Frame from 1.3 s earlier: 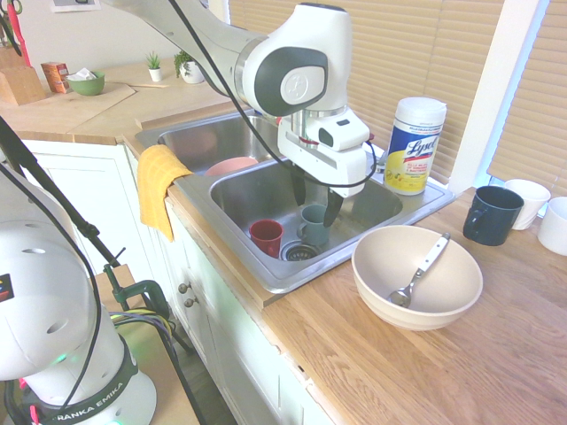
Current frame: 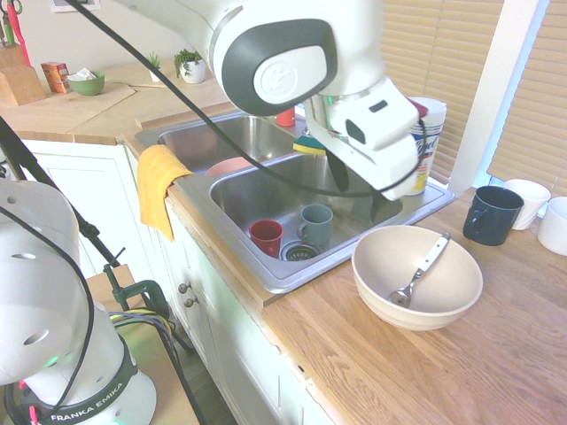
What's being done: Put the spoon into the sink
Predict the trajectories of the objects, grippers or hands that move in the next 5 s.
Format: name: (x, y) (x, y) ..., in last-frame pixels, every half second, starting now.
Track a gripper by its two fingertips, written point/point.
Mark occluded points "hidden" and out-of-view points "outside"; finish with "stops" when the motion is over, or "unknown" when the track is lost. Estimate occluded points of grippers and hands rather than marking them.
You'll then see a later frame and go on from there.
white-handled spoon: (420, 272) (420, 272) (420, 272) (420, 272) (420, 272) (421, 275) (420, 274) (399, 249) (359, 199) (324, 173) (309, 199)
gripper: (385, 222)/(354, 194) (427, 256)/(392, 224) (455, 270)/(411, 246) (458, 279)/(414, 256) (456, 277)/(420, 258) (448, 269)/(431, 261) (443, 265)/(441, 264) (448, 229)/(445, 228) (401, 162)/(399, 162) (339, 154)/(337, 154) (332, 195)/(331, 195)

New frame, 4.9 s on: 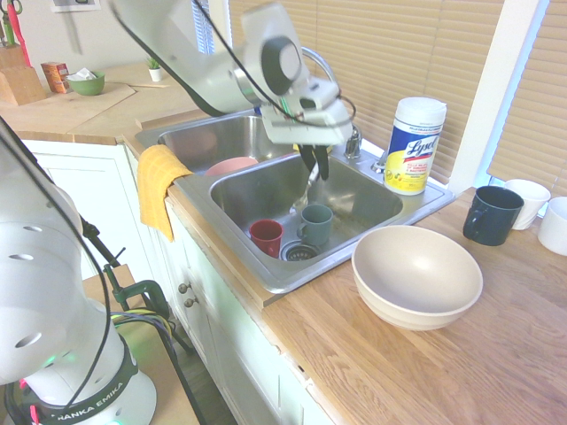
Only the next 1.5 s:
white-handled spoon: (307, 189) (315, 226) (319, 244) (320, 254)
gripper: (330, 179)/(328, 179) (335, 216)/(334, 216) (338, 235)/(337, 234) (338, 247)/(337, 246)

